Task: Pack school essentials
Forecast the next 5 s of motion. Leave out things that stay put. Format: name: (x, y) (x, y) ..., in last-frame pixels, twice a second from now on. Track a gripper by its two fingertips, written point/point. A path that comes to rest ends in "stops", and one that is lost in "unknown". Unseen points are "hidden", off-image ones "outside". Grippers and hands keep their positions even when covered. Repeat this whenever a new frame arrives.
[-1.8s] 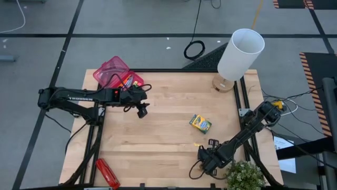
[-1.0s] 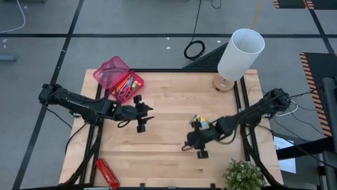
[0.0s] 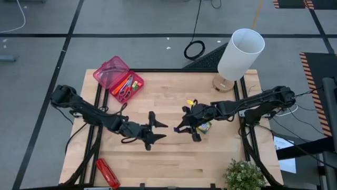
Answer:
small purple eraser: (176, 130) (177, 134) (177, 134) (178, 135) (178, 133) (173, 129) (158, 99) hidden hidden hidden hidden
robot's left gripper: (168, 127)/(166, 136) (173, 130)/(172, 137) (177, 132)/(175, 138) (177, 135)/(176, 137) (176, 134)/(176, 135) (172, 131)/(172, 132) (159, 101)/(159, 101) (141, 78)/(141, 79) (138, 81)/(138, 81) (139, 81)/(139, 83) (137, 75)/(138, 80)
robot's right gripper: (178, 132)/(177, 129) (178, 136)/(177, 133) (178, 136)/(177, 133) (178, 136)/(177, 133) (177, 134)/(176, 130) (180, 128)/(178, 117) (190, 127)/(189, 116) (190, 123)/(189, 112) stops

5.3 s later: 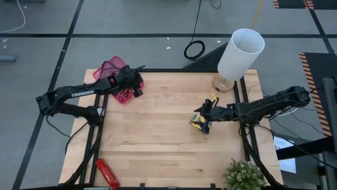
yellow and green crayon box: (201, 123) (201, 123) (201, 123) (201, 123) (199, 123) (197, 123) (193, 123) (188, 119) (187, 115) stops
robot's left gripper: (140, 75)/(142, 81) (143, 80)/(146, 86) (145, 82)/(148, 88) (145, 82)/(148, 87) (145, 82)/(148, 87) (145, 82)/(148, 87) (152, 89)/(153, 95) (167, 104)/(166, 115) (179, 116)/(177, 125) (187, 113)/(184, 121) (187, 115)/(184, 120)
robot's right gripper: (192, 121)/(193, 111) (200, 133)/(204, 121) (202, 130)/(207, 118) (200, 131)/(206, 120) (201, 131)/(205, 121) (201, 131)/(205, 122) (195, 131)/(198, 122) (189, 128)/(191, 120) (189, 122)/(190, 115) stops

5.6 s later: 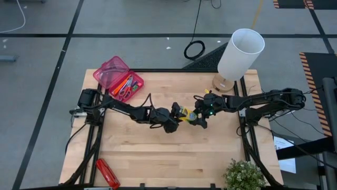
yellow and green crayon box: (187, 114) (187, 114) (186, 109) (183, 108) (179, 107) (176, 107) (175, 106) (176, 107) (176, 108) stops
robot's left gripper: (186, 116)/(184, 119) (186, 116)/(184, 119) (184, 110)/(183, 113) (179, 105)/(178, 109) (177, 105)/(176, 109) (177, 107)/(176, 111) (175, 106)/(174, 110) (177, 108)/(176, 112) (177, 108)/(177, 112) (177, 108)/(177, 112) (168, 106)/(169, 116)
robot's right gripper: (189, 123)/(190, 115) (189, 123)/(190, 113) (191, 112)/(193, 100) (193, 116)/(194, 103) (190, 114)/(191, 105) (184, 115)/(186, 105) (183, 114)/(185, 103) (178, 114)/(180, 105) (179, 112)/(179, 107) stops

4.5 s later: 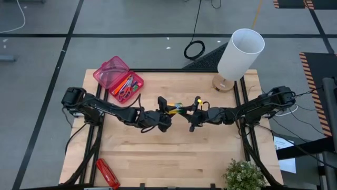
robot's left gripper: (177, 108)/(177, 112) (168, 106)/(169, 116) (158, 102)/(159, 106) (165, 110)/(165, 112) (167, 111)/(167, 113) (163, 112)/(162, 115) (161, 106)/(161, 109) (165, 110)/(165, 111) (166, 108)/(166, 109) (161, 101)/(161, 107) (170, 103)/(171, 114)

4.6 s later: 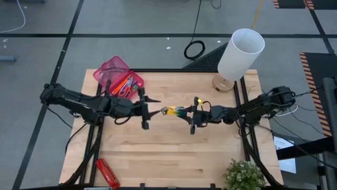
yellow and green crayon box: (175, 111) (175, 105) (175, 105) (175, 105) (175, 106) (174, 105) (167, 99) (152, 90) (139, 84) (130, 84) (130, 83)
robot's left gripper: (161, 101)/(162, 109) (171, 104)/(172, 114) (172, 97)/(172, 107) (173, 101)/(172, 108) (173, 105)/(172, 108) (171, 104)/(171, 107) (164, 99)/(164, 102) (149, 90)/(150, 92) (134, 86)/(135, 88) (127, 86)/(128, 88) (127, 83)/(127, 86)
robot's right gripper: (177, 115)/(178, 111) (177, 109)/(178, 105) (177, 107)/(178, 104) (177, 110)/(177, 106) (177, 110)/(177, 106) (176, 112)/(178, 104) (176, 110)/(179, 98) stops

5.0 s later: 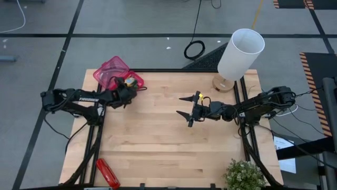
robot's left gripper: (127, 83)/(127, 86) (127, 83)/(128, 85) (124, 80)/(127, 88) (124, 83)/(129, 91) (122, 88)/(127, 93) (122, 84)/(127, 89) (131, 80)/(135, 86) (142, 94)/(142, 96) (146, 105)/(146, 105) (145, 107)/(145, 108) (143, 111)/(143, 111)
robot's right gripper: (176, 110)/(179, 99) (176, 110)/(179, 99) (176, 110)/(179, 99) (176, 110)/(179, 99) (176, 110)/(179, 99) (176, 110)/(179, 98) (177, 109)/(179, 98) (181, 110)/(182, 105) (189, 111)/(189, 111) (197, 111)/(197, 111) (201, 112)/(201, 112)

